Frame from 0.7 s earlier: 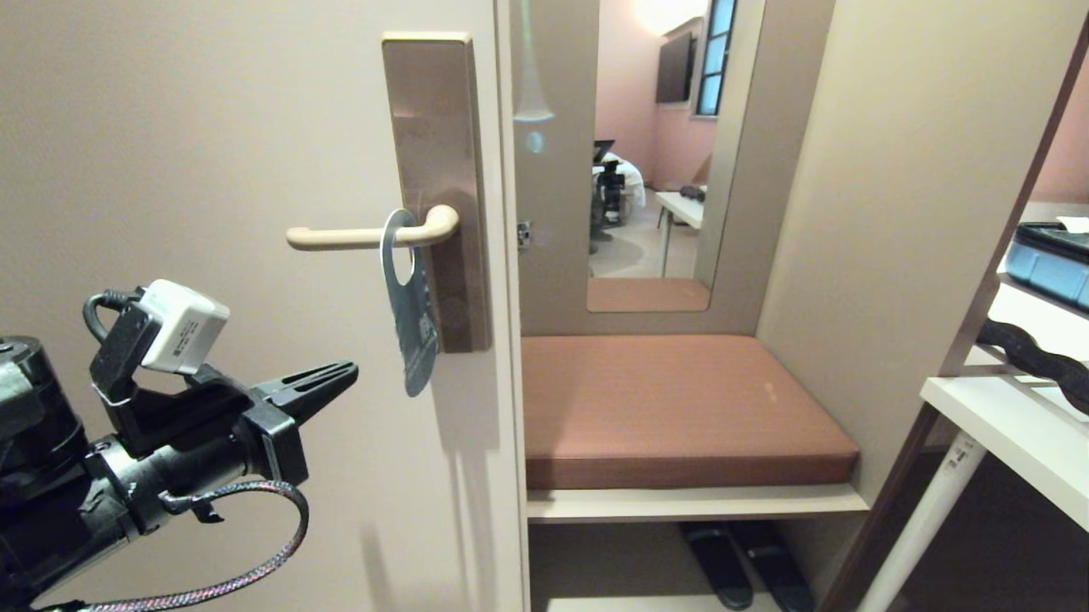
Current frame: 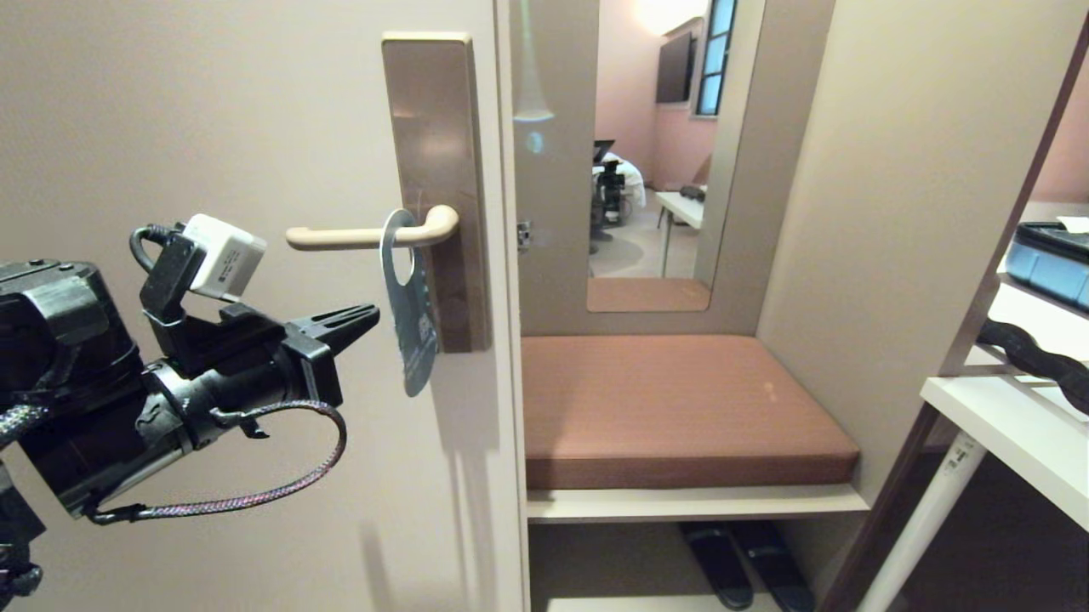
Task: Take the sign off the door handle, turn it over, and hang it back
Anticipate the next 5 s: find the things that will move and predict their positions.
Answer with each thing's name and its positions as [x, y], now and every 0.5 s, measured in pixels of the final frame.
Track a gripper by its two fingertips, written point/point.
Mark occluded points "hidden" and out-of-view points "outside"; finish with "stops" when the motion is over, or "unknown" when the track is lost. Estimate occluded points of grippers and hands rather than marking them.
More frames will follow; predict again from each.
door hanger sign: [407, 301] [413, 301] [423, 295] [434, 289] [444, 282] stops
robot's left gripper: [368, 312]/[370, 313] [399, 309]/[400, 309] [433, 297]/[434, 297] [446, 279]/[448, 279] [451, 281]/[452, 281] [442, 297]/[443, 297] [405, 321]/[406, 321] [290, 357]/[291, 358] [208, 395]/[210, 395] [139, 464]/[142, 464] [79, 547]/[82, 548]

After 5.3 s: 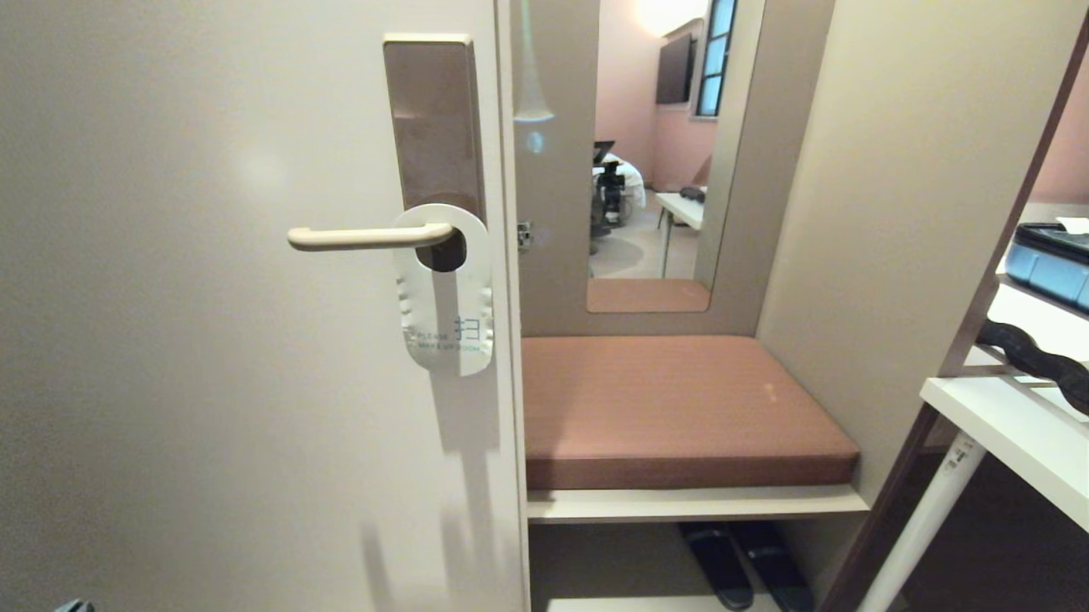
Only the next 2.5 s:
robot's left gripper: [78, 610]/[80, 610] outside outside stops

